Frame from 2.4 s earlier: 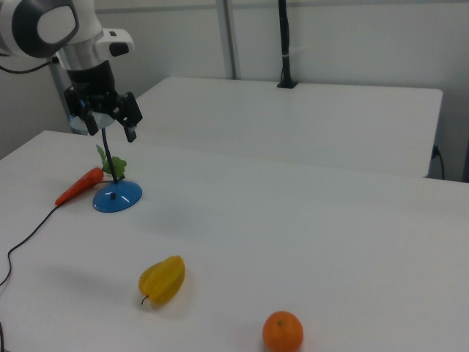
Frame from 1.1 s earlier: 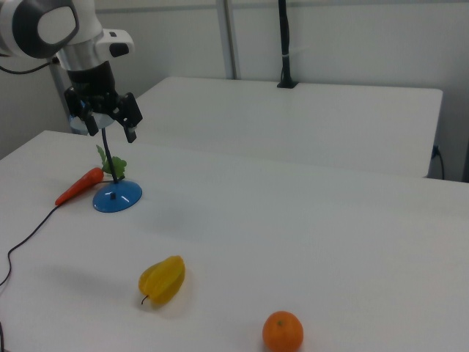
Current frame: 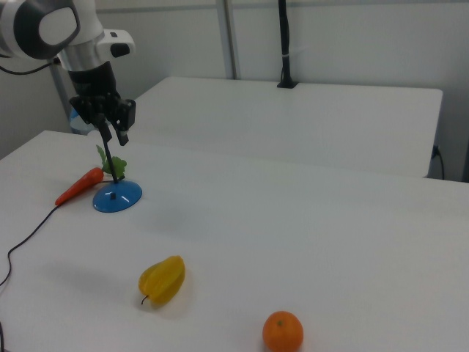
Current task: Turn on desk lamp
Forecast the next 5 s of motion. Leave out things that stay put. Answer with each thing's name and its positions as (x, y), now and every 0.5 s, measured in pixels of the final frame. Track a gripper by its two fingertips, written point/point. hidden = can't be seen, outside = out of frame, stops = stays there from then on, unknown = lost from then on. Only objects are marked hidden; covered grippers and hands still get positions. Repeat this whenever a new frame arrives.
gripper: (126, 143)/(110, 140) (119, 143)/(117, 142) (117, 147)/(116, 147) (110, 158)/(109, 158) (117, 164)/(117, 164) (116, 169)/(116, 169) (116, 178)/(116, 178) (111, 182)/(111, 182) (114, 185)/(113, 185) (115, 190)/(115, 190) (113, 193)/(113, 193)

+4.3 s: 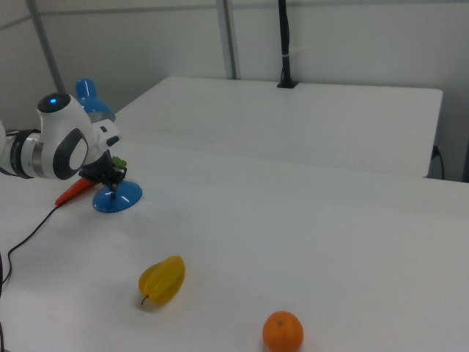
gripper: (115, 189)/(115, 189) (114, 192)/(113, 192) (114, 194)/(114, 194) (114, 194)/(113, 194) (114, 193)/(114, 193) (114, 192)/(114, 192) (114, 192)/(114, 192) (114, 193)/(114, 193) (114, 193)/(114, 193) (111, 191)/(111, 191) (107, 193)/(94, 194)

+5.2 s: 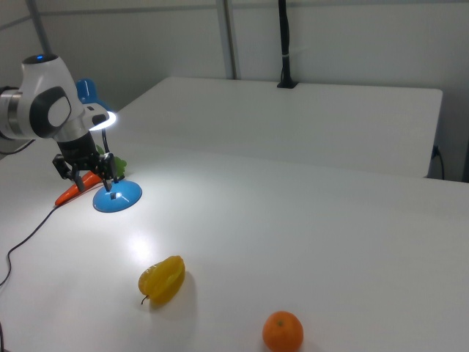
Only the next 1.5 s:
gripper: (109, 189)/(85, 190) (99, 172)/(64, 170) (109, 156)/(75, 151) (131, 150)/(98, 144)

